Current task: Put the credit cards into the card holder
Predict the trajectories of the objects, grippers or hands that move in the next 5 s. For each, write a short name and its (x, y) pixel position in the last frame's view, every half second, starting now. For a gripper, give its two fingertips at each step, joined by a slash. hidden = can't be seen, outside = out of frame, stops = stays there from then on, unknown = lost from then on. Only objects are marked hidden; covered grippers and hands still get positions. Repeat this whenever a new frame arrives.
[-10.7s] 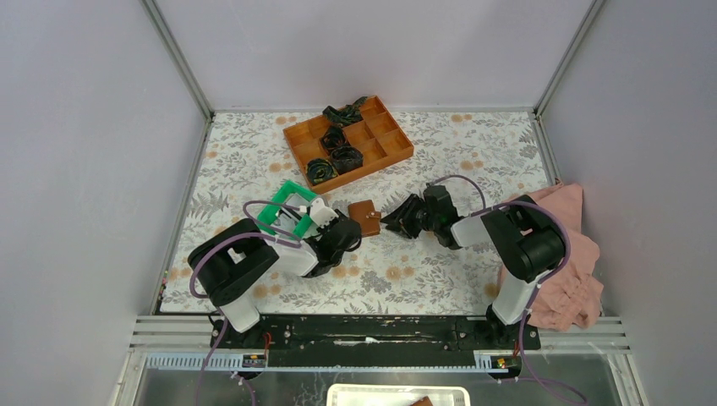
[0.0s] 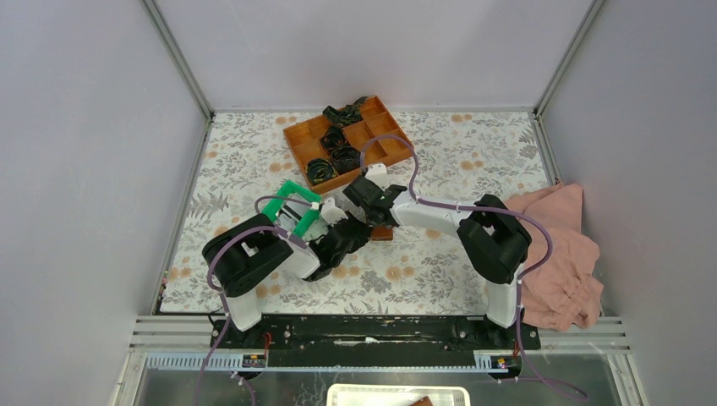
robot's right gripper: (381, 216)/(381, 216) (380, 217)/(380, 217) (379, 218)/(379, 218) (377, 213)/(379, 213) (392, 212)/(393, 212) (403, 217)/(403, 217) (406, 224)/(407, 225) (400, 227)/(400, 227) (402, 227)/(402, 227) (400, 221)/(401, 223) (398, 220)/(399, 222)

